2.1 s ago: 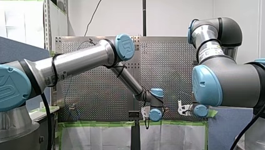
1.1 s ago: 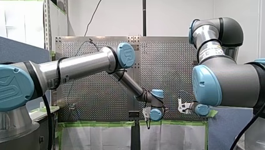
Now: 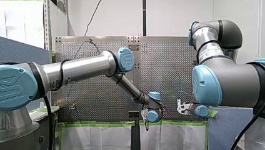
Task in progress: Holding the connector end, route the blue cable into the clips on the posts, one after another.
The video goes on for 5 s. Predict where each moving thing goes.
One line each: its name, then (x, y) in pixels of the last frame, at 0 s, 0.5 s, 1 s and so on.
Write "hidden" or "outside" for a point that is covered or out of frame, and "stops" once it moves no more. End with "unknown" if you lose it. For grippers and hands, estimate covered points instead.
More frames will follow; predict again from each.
robot's left gripper: (161, 109) (158, 108) (162, 108) (160, 110) (158, 106) (155, 105) (156, 106) (155, 107) (155, 106) (157, 111) (159, 110)

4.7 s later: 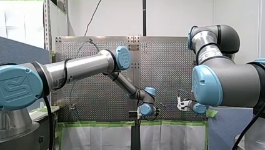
robot's left gripper: (157, 112) (161, 110) (163, 108) (163, 107) (163, 107) (163, 108) (162, 100) (160, 91) (156, 88) (152, 85) (147, 81)

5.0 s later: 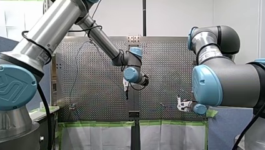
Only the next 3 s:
blue cable: (117, 83) (117, 83) (118, 82) (119, 80) stops
robot's left gripper: (147, 81) (141, 75) (134, 67) (128, 61) stops
robot's right gripper: (186, 104) (188, 104) (190, 100) (190, 90) (190, 87) stops

